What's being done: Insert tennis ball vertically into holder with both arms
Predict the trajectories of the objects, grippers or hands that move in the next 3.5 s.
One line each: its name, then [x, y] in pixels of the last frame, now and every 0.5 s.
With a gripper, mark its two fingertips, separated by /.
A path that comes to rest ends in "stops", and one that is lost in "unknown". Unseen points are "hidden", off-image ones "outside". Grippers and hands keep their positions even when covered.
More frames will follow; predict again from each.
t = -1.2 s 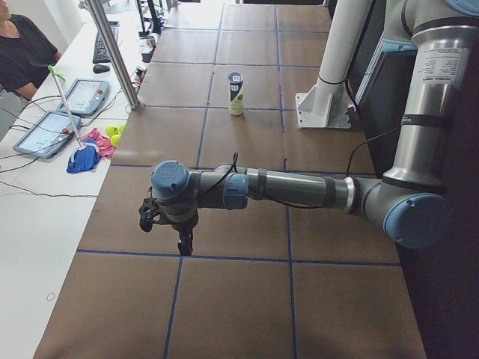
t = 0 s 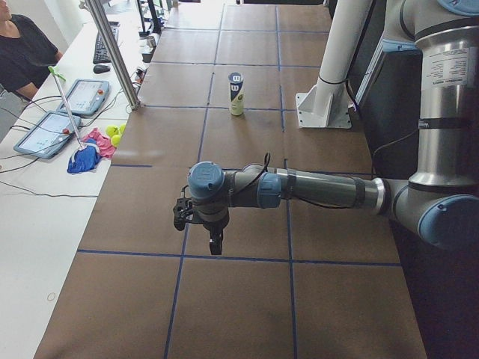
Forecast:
robot's left gripper: [219, 249]/[221, 222] [222, 250]/[223, 223] [228, 256]/[228, 229] [227, 256]/[229, 229] [227, 253]/[229, 227] stops

